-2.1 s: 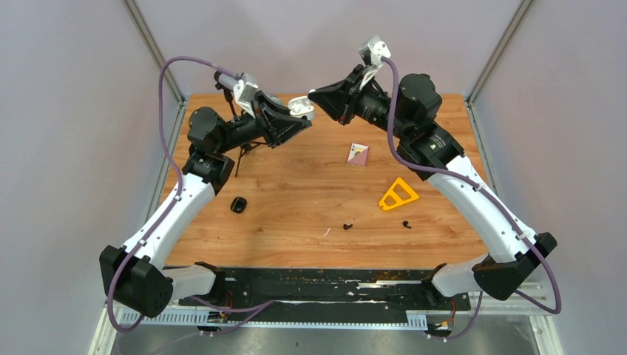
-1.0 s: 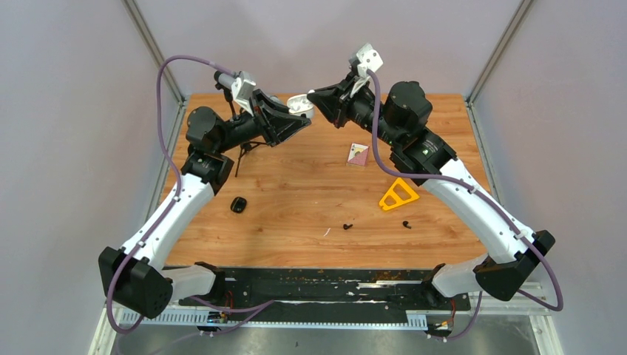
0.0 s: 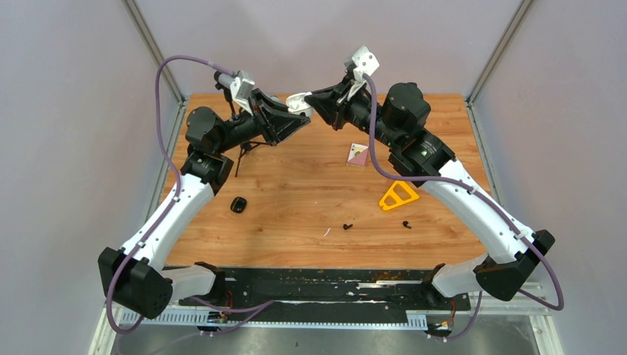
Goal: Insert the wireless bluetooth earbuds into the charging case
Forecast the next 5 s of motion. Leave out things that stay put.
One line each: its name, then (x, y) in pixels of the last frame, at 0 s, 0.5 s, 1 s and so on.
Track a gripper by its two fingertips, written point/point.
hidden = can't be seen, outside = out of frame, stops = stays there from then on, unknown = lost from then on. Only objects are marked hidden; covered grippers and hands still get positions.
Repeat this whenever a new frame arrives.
white charging case: (299, 105) (300, 107) (299, 107) (298, 107) (297, 109) (298, 131) (298, 140) stops
white earbud: (307, 96) (304, 102) (303, 103) (304, 103) (303, 107) (306, 127) (308, 136) stops
robot's left gripper: (307, 113)/(310, 118) (307, 114)/(310, 119) (307, 115)/(309, 120) (306, 115)/(308, 120) (304, 115)/(306, 120) (305, 140)/(307, 146) (304, 146)/(305, 153) stops
robot's right gripper: (307, 96)/(309, 94) (305, 99)/(307, 97) (305, 100)/(307, 98) (307, 100)/(309, 97) (305, 112)/(322, 93) (325, 123)/(335, 105) (321, 136)/(329, 121) (316, 134)/(324, 119) (312, 138)/(319, 122) (315, 145)/(321, 127) (317, 137)/(323, 117)

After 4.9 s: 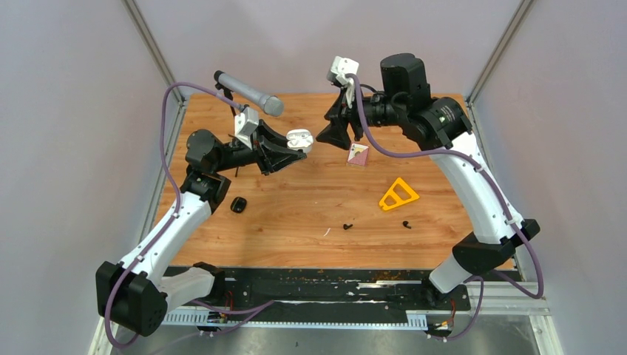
white charging case: (300, 141) (300, 141) (300, 141) (301, 142) (302, 143) (301, 142) (301, 141) (301, 140) (302, 144) (303, 152) (303, 156)
white earbud: (306, 140) (306, 140) (306, 141) (307, 142) (307, 143) (307, 142) (307, 141) (307, 140) (307, 144) (309, 152) (308, 157)
robot's left gripper: (305, 147)/(306, 154) (305, 148)/(306, 154) (306, 148)/(307, 154) (307, 149)/(308, 156) (307, 150)/(308, 156) (307, 149)/(308, 155) (307, 148)/(308, 154) (307, 148)/(308, 154) (308, 150)/(309, 156) (309, 161)/(309, 167) (309, 165)/(309, 172)
robot's right gripper: (317, 138)/(324, 118) (315, 138)/(322, 120) (314, 140)/(321, 121) (315, 145)/(321, 125) (316, 145)/(318, 134) (313, 146)/(314, 140) (313, 148)/(314, 143) (313, 152)/(314, 145) (308, 151)/(308, 146) (326, 157)/(324, 140) (320, 170)/(314, 155)

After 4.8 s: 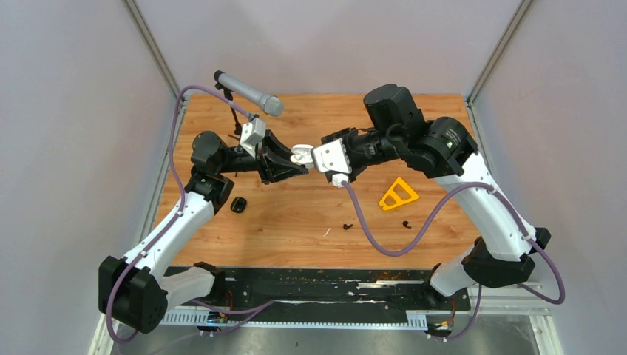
white charging case: (303, 155) (303, 158) (303, 159) (303, 159) (302, 158) hidden hidden (304, 159) (304, 159) (305, 159) (298, 206)
robot's left gripper: (309, 163)/(309, 170) (309, 167)/(309, 174) (309, 167)/(308, 174) (309, 167)/(308, 174) (309, 167)/(308, 174) (308, 165)/(308, 172) (309, 165)/(309, 172) (309, 165)/(309, 172) (309, 167)/(309, 174) (309, 160)/(311, 165) (297, 213)/(299, 217)
robot's right gripper: (321, 168)/(316, 151) (319, 166)/(314, 154) (315, 167)/(311, 159) (315, 166)/(311, 159) (312, 165)/(309, 158) (308, 163)/(305, 155) (299, 157)/(296, 146) (314, 149)/(315, 115) (312, 180)/(310, 151) (319, 176)/(321, 148) (371, 166)/(386, 144)

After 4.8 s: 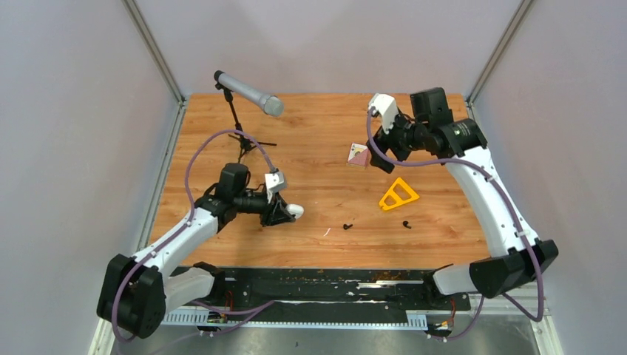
white charging case: (294, 211) (307, 195) (319, 180) (319, 179) (318, 179) hidden (318, 179) stops
black charging case: hidden hidden (238, 205) (238, 205) (238, 205) (238, 205) (238, 205) (247, 207) (288, 213) (299, 214) (306, 215)
robot's left gripper: (294, 213)/(295, 218) (313, 192)/(316, 193) (314, 188)/(324, 184) (270, 196)/(284, 193) (221, 193)/(245, 186) (208, 216)/(232, 204) (230, 198)/(248, 198) (235, 202)/(247, 205) (289, 210)/(295, 220) (310, 209)/(313, 223) (297, 194)/(303, 216)
robot's right gripper: (370, 163)/(385, 141) (377, 164)/(394, 143) (379, 166)/(397, 144) (373, 172)/(386, 151) (320, 201)/(318, 181) (288, 201)/(283, 182) (324, 189)/(323, 166) (340, 187)/(341, 164) (365, 176)/(372, 156) (369, 183)/(377, 164) (362, 190)/(367, 172)

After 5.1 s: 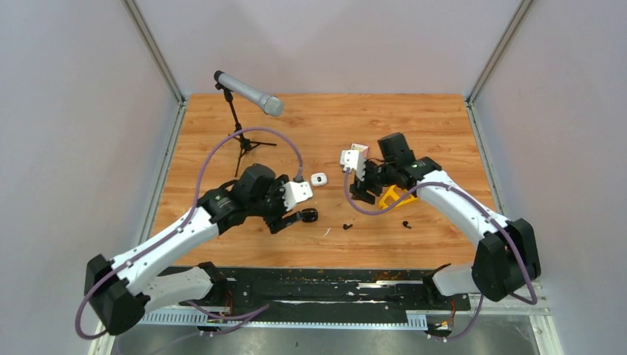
black charging case: (309, 215) (309, 215) (309, 215) (309, 215) (309, 214) (311, 213) hidden hidden (312, 156) stops
robot's left gripper: (286, 199)/(293, 222) (258, 199)/(275, 209) (257, 197)/(273, 205) (253, 197)/(270, 204) (255, 197)/(272, 204) (258, 196)/(274, 204) (288, 169)/(297, 183) (309, 163)/(312, 171) (312, 161)/(314, 167) stops
robot's right gripper: (351, 198)/(354, 180) (317, 228)/(313, 210) (309, 221)/(304, 203) (304, 227)/(297, 211) (307, 224)/(301, 211) (314, 216)/(311, 203) (320, 176)/(322, 160) (314, 169)/(317, 152) (311, 166)/(314, 150) stops

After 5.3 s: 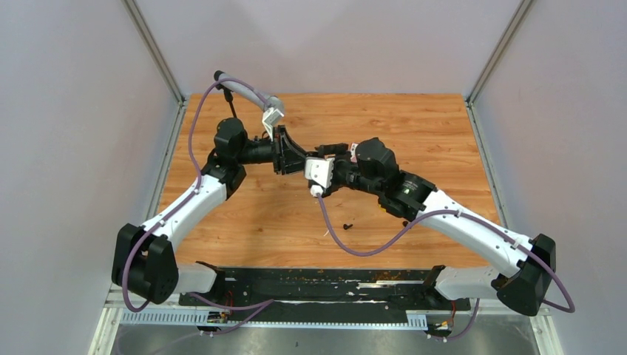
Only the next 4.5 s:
black charging case: (311, 158) (313, 167) (315, 176) (315, 176) (315, 175) (315, 173) stops
robot's left gripper: (316, 161)/(317, 165) (313, 172)/(313, 177) (317, 174)/(317, 182) (320, 175)/(319, 182) (319, 173)/(319, 183) (319, 174)/(319, 183) (320, 174)/(320, 182) (320, 172)/(321, 181) (321, 171)/(321, 178) (321, 172)/(322, 176)
robot's right gripper: (311, 173)/(315, 149) (333, 166)/(335, 147) (326, 188)/(324, 173) (321, 181)/(320, 175) (321, 179)/(321, 172) (322, 178)/(322, 171) (322, 177)/(322, 171) (321, 175)/(322, 169) (322, 175)/(322, 168) (322, 179)/(323, 163)

